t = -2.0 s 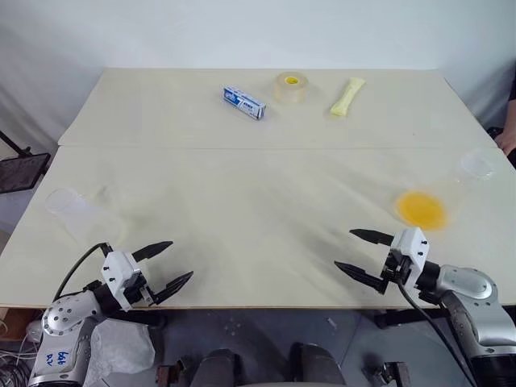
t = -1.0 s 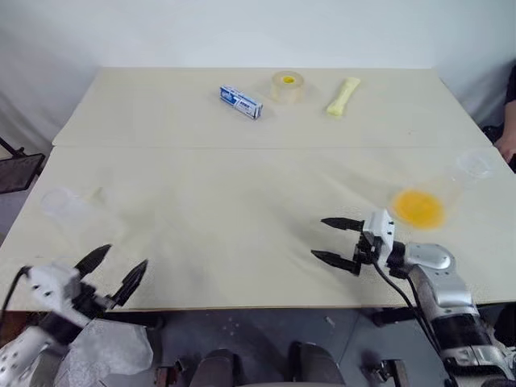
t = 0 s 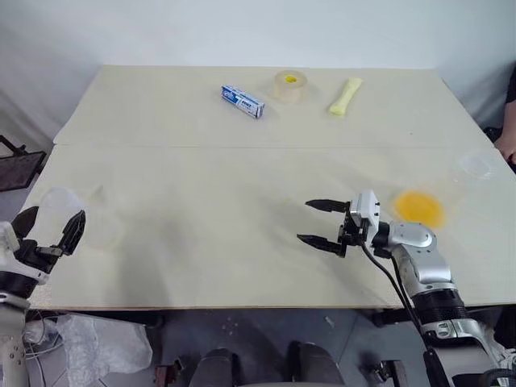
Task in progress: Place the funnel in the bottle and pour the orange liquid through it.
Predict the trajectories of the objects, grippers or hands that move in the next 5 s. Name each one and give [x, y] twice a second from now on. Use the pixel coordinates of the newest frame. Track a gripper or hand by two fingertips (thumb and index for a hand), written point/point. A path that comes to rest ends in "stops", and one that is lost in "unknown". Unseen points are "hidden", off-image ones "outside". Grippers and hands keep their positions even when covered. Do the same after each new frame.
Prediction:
frosted plastic conical bottle: [85, 219] [85, 219] [182, 168] [281, 173] [293, 189] stops
left gripper: [38, 206]/[84, 210] [53, 202]/[88, 201] [170, 142]/[193, 154] [284, 150]/[301, 167] [295, 165]/[312, 192] [281, 164]/[296, 194] [181, 142]/[206, 166] [96, 178]/[132, 192] [52, 197]/[93, 201] [64, 189]/[101, 191] [81, 191]/[91, 191]
right gripper: [305, 202]/[296, 235] [306, 200]/[296, 232] [325, 195]/[313, 227] [344, 201]/[326, 231] [353, 205]/[333, 235] [353, 201]/[333, 232] [350, 205]/[333, 237] [346, 206]/[333, 238] [341, 204]/[330, 236] stops
human hand: [495, 146]/[505, 160] [494, 146]/[506, 162] [507, 150]/[514, 164] [505, 149]/[514, 164] [507, 151]/[514, 164] [509, 151]/[514, 164] [506, 150]/[514, 164] stops

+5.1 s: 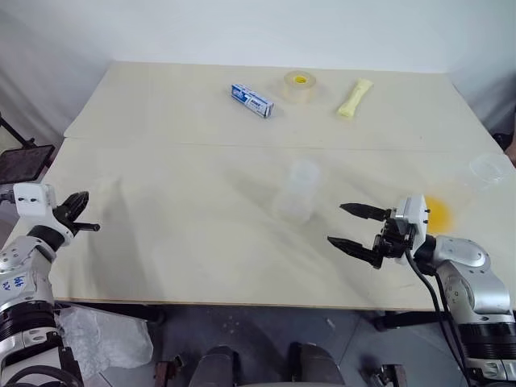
clear funnel: [96, 192] [155, 144] [242, 122] [284, 137] [300, 152] [308, 160] stops
left gripper: [85, 192]/[89, 192] [152, 149]/[155, 151] [236, 130]/[237, 134] [275, 142]/[276, 146] [289, 152]/[289, 158] [302, 152]/[293, 168] [299, 130]/[286, 170] [242, 148]/[246, 180] [237, 178]/[242, 210] [242, 174]/[250, 207] [245, 169]/[255, 203]
right gripper: [339, 206]/[327, 237] [345, 200]/[331, 232] [354, 195]/[337, 228] [359, 196]/[336, 227] [364, 198]/[338, 228] [366, 198]/[338, 228] [381, 203]/[351, 231] [447, 218]/[404, 233] [501, 224]/[453, 228] [514, 201]/[468, 200] [510, 183]/[461, 180]

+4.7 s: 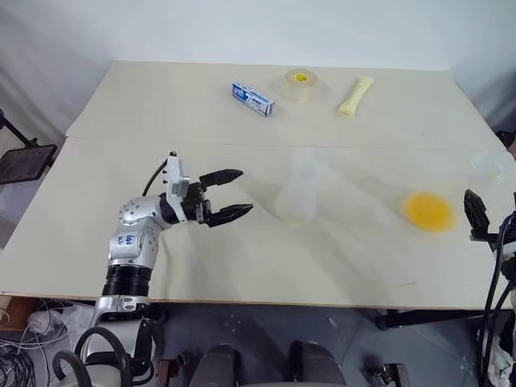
large clear conical flask: [451, 195] [451, 195] [451, 195] [433, 177] [400, 151] [379, 123] [372, 104] [370, 97] [370, 93] [370, 89] [371, 87]
left gripper: [244, 172]/[253, 206] [245, 168]/[256, 202] [246, 166]/[257, 200] [244, 169]/[254, 204] [241, 168]/[250, 202] [240, 165]/[250, 199] [242, 165]/[251, 199] [243, 165]/[252, 199] [243, 165]/[252, 199] [243, 163]/[252, 198] [244, 160]/[252, 196]
right gripper: [514, 191]/[468, 189] [506, 178]/[456, 174] [498, 172]/[454, 165] [465, 147]/[427, 149] [395, 120]/[367, 142] [348, 102]/[330, 136] [332, 98]/[320, 133] [325, 101]/[318, 135] [323, 101]/[320, 135] stops

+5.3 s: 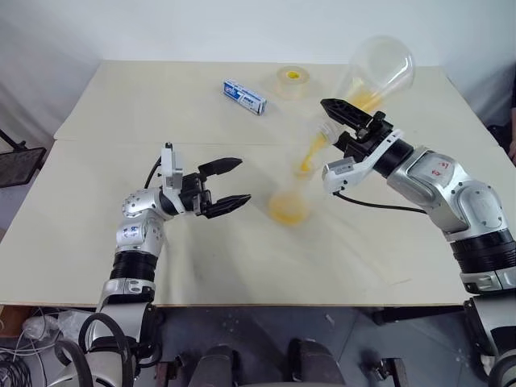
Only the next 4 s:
large clear conical flask: [370, 85] [364, 84] [363, 82] [359, 83] [361, 79] [360, 85] [368, 115] [386, 157] [389, 173]
left gripper: [243, 160]/[252, 195] [242, 159]/[251, 195] [242, 159]/[251, 194] [241, 159]/[250, 194] [234, 160]/[244, 196] [228, 161]/[239, 195] [233, 160]/[244, 192] stops
right gripper: [320, 101]/[320, 133] [315, 103]/[317, 135] [313, 104]/[316, 135] [311, 107]/[315, 137] [311, 106]/[316, 135] [316, 99]/[314, 131] [357, 99]/[337, 122] [415, 124]/[378, 126] [426, 136]/[382, 136]

